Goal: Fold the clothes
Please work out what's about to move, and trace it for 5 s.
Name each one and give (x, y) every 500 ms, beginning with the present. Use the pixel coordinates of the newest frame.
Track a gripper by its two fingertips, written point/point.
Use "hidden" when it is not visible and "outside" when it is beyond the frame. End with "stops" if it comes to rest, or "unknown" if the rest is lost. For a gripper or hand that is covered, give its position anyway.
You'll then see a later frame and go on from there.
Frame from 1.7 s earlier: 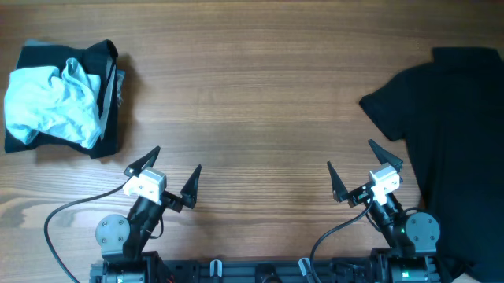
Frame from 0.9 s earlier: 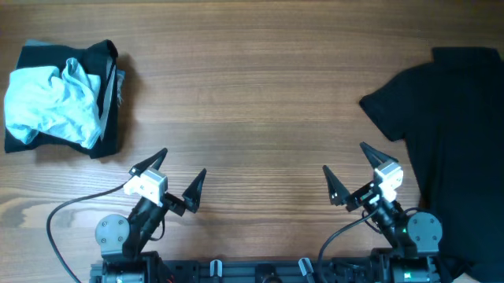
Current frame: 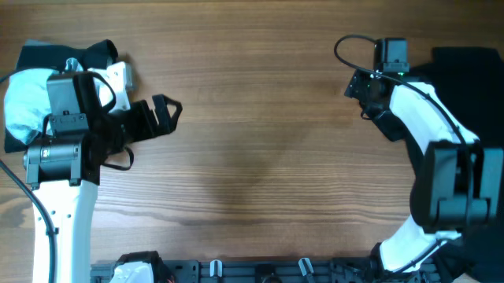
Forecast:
black t-shirt: (466, 153) (424, 150) (381, 147) (347, 144) (321, 139) (269, 134) (291, 122) (313, 110) (258, 112) (256, 114) (255, 114)
robot's left gripper: (143, 114)/(180, 106) (144, 129)/(175, 121) (137, 98)/(165, 93) (243, 107)/(267, 114) (192, 111)/(192, 111) (157, 109)/(179, 100) (174, 106)/(200, 99) (212, 99)/(221, 99) (165, 114)/(168, 113) (158, 122)/(178, 115) (149, 98)/(176, 88)
robot's right gripper: (354, 87)/(377, 97) (325, 106)/(326, 107) (227, 141)/(247, 123) (358, 82)/(388, 95) (361, 94)/(401, 108) (392, 137)/(408, 149) (433, 39)/(455, 53) (401, 120)/(418, 135) (392, 147)/(413, 164) (389, 176)/(406, 193) (349, 108)/(350, 108)

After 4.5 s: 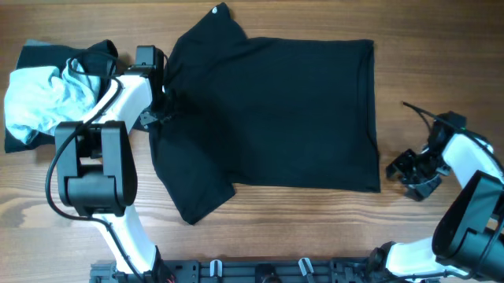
black t-shirt: (256, 114) (255, 114) (269, 116) (280, 117) (280, 117) (280, 117) (280, 117) (280, 117) (280, 108) (280, 99) (280, 89)
robot's left gripper: (158, 122)/(178, 115) (149, 98)/(176, 88) (149, 101)/(177, 91) (157, 107)/(182, 98) (147, 142)/(175, 132) (168, 183)/(189, 169) (192, 171)/(194, 169) (176, 184)/(201, 164) (200, 186)/(201, 186) (180, 143)/(180, 143) (181, 89)/(181, 89)
robot's right gripper: (389, 176)/(406, 193) (349, 108)/(350, 108) (372, 93)/(381, 99) (391, 95)/(396, 98) (393, 144)/(410, 160) (400, 173)/(416, 193) (399, 174)/(416, 194) (394, 184)/(400, 193) (398, 175)/(399, 175) (395, 140)/(396, 140) (415, 107)/(415, 107)

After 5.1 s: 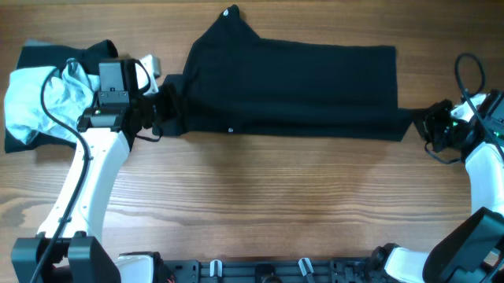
black t-shirt: (280, 86) (280, 92) (280, 92) (272, 97) (264, 102) (264, 102) (264, 101) (264, 101) (264, 102) stops
robot's left gripper: (184, 101)/(184, 101) (180, 115)/(180, 115) (171, 120)/(193, 110) (175, 148)/(175, 148) (155, 141)/(175, 129) (165, 134)/(182, 124) (176, 144)/(197, 131) (184, 160)/(187, 159) (170, 128)/(170, 127) (157, 142)/(157, 141) (156, 149)/(156, 149)
robot's right gripper: (411, 114)/(411, 114) (416, 134)/(416, 135) (405, 112)/(419, 133) (394, 144)/(413, 161) (372, 131)/(385, 137) (373, 122)/(373, 123) (367, 104)/(367, 104) (366, 106)/(366, 107) (367, 129)/(367, 129) (398, 135)/(398, 135) (399, 144)/(399, 145)

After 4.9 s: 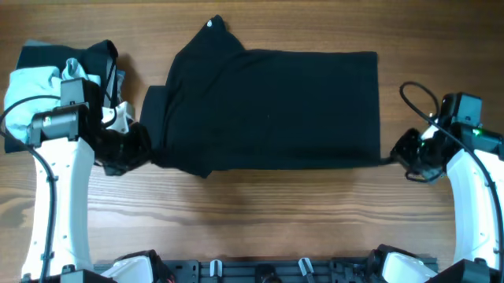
robot's left gripper: (156, 157)/(156, 157) (152, 127)/(153, 126) (164, 142)/(186, 135) (183, 131)/(183, 131) (169, 104)/(186, 94) (170, 139)/(173, 138) (178, 143)/(178, 143) (196, 136)/(205, 133) (209, 118)/(210, 117) (166, 145)/(192, 135) (162, 156)/(175, 150)
robot's right gripper: (398, 159)/(399, 159) (384, 121)/(385, 122) (371, 107)/(394, 124) (370, 109)/(393, 125) (379, 119)/(395, 129) (371, 130)/(372, 130) (345, 122)/(345, 122) (279, 100)/(282, 101) (302, 99)/(305, 99) (354, 144)/(373, 154) (373, 155)/(374, 156)

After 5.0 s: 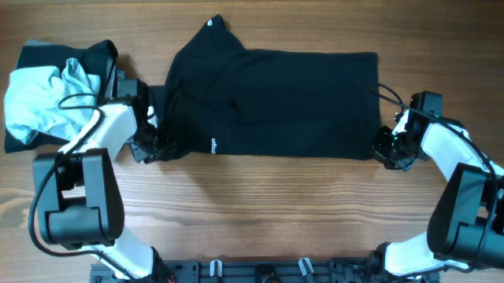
black t-shirt: (262, 101) (276, 131) (274, 131) (274, 131) (274, 131) (274, 132) (274, 134) (276, 138) stops
robot's left gripper: (162, 156)/(175, 150) (156, 183)/(172, 175) (165, 44)/(185, 40) (202, 40)/(226, 38) (211, 46)/(230, 48) (218, 61)/(218, 61) (188, 61)/(211, 59) (209, 78)/(209, 78) (193, 99)/(209, 99) (204, 124)/(205, 124) (199, 98)/(200, 98)
robot's right gripper: (373, 155)/(374, 156) (390, 171)/(409, 187) (400, 73)/(417, 84) (399, 74)/(415, 86) (388, 97)/(404, 111) (385, 106)/(401, 117) (385, 106)/(401, 117) (386, 107)/(400, 117) (387, 104)/(401, 114) (388, 102)/(402, 111) (401, 74)/(413, 81)

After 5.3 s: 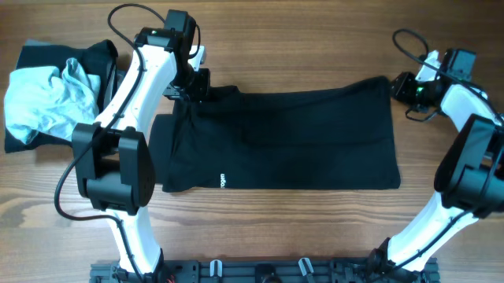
black t-shirt: (276, 139) (276, 139) (274, 144) (272, 151) stops
robot's left gripper: (199, 98)/(199, 98) (199, 98)/(199, 98) (185, 103)/(185, 103) (177, 136)/(177, 136) (162, 140)/(191, 138) (198, 125)/(198, 125) (194, 176)/(194, 176) (217, 125)/(217, 125) (212, 130)/(212, 130) (235, 172)/(235, 172) (216, 134)/(216, 134)
robot's right gripper: (386, 87)/(397, 93) (373, 76)/(381, 80) (395, 83)/(395, 83) (398, 130)/(398, 130) (389, 137)/(416, 149) (367, 110)/(391, 121) (368, 107)/(390, 117) stops

